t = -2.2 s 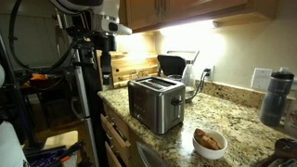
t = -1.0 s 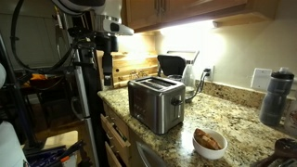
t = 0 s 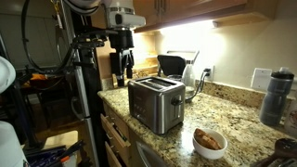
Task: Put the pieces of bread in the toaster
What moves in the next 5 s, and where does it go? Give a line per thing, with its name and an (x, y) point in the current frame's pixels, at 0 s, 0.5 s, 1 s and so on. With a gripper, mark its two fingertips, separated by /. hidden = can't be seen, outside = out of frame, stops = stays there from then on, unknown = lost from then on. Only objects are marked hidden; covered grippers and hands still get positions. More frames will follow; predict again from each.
gripper: (122, 85)/(130, 78) (129, 89)/(141, 81) (131, 93)/(145, 84) (131, 94)/(145, 85) (138, 96)/(153, 88) (143, 98)/(161, 91) (153, 102)/(172, 94) (164, 107)/(182, 99) (168, 114)/(186, 107) (173, 120)/(191, 112) (177, 127)/(195, 119)

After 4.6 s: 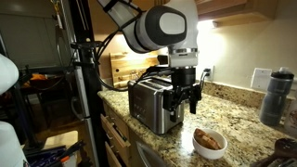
slice of bread: (209, 140) (209, 140) (209, 140) (209, 140) (209, 140) (209, 140) (209, 140) (210, 140) (212, 140) (214, 139) (217, 138)
slice of bread: (206, 141) (206, 141) (206, 141) (206, 141) (206, 141) (206, 141) (206, 141) (206, 142) (208, 142) (210, 143) (213, 143)
gripper: (174, 121)/(192, 113) (178, 128)/(196, 120) (182, 131)/(200, 123) (188, 133)/(205, 125) (192, 134)/(205, 128) (195, 133)/(203, 129) (197, 131)/(200, 130) (198, 130)/(201, 129) (201, 130)/(203, 128) (203, 129)/(205, 127) (204, 128)/(206, 127)

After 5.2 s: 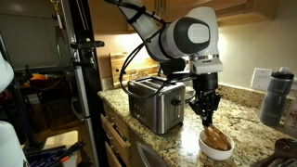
slice of bread: (218, 137) (226, 129) (228, 123) (227, 112) (211, 94) (195, 84) (180, 75) (167, 69) (160, 66) (158, 62) (159, 66)
slice of bread: (215, 144) (221, 146) stops
gripper: (206, 125)/(209, 124) (215, 118)/(217, 116) (218, 117)/(220, 115) (214, 102)/(216, 101) (198, 83)/(200, 82) (183, 74)/(186, 73) (167, 64)/(169, 63) (155, 60)/(158, 60) (150, 57)/(152, 57) (149, 54)/(150, 53) (151, 57)/(152, 57)

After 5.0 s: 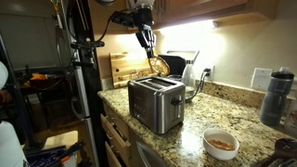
slice of bread: (159, 66) (162, 70) (163, 72) (161, 72) (159, 71) (160, 74) (161, 76) (162, 76) (162, 77) (161, 77) hidden
gripper: (151, 57)/(152, 57) (155, 61)/(156, 61) (157, 63)/(158, 63) (155, 62)/(156, 62) (153, 62)/(154, 62) (154, 66)/(155, 66) (156, 66)/(157, 66) (156, 66)/(158, 66) (157, 67)/(158, 67) (155, 68)/(157, 68) (154, 66)/(160, 67)

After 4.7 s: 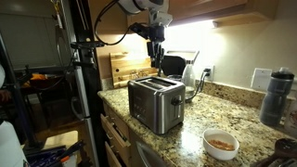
gripper: (154, 67)/(158, 68) (154, 65)/(162, 67) (158, 68)/(169, 71) (159, 74)/(174, 77) (160, 88)/(179, 90) (172, 98)/(194, 99) (184, 105)/(203, 102) (190, 112)/(208, 106) (193, 120)/(210, 114) (197, 129)/(213, 121) (206, 135)/(220, 126)

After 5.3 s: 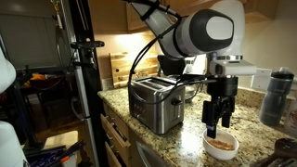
slice of bread: (221, 146) (221, 146) (221, 146) (221, 146) (221, 146) (221, 146) (221, 145) (221, 144) (221, 144) (225, 139) (228, 135)
gripper: (212, 137)/(225, 128) (219, 140)/(230, 130) (218, 144)/(229, 134) (218, 145)/(228, 134) (218, 145)/(228, 135) (217, 146)/(228, 135) (218, 146)/(227, 137) (219, 147)/(224, 141) (221, 146)/(223, 144) (222, 145)/(224, 143) (233, 131)/(235, 129)

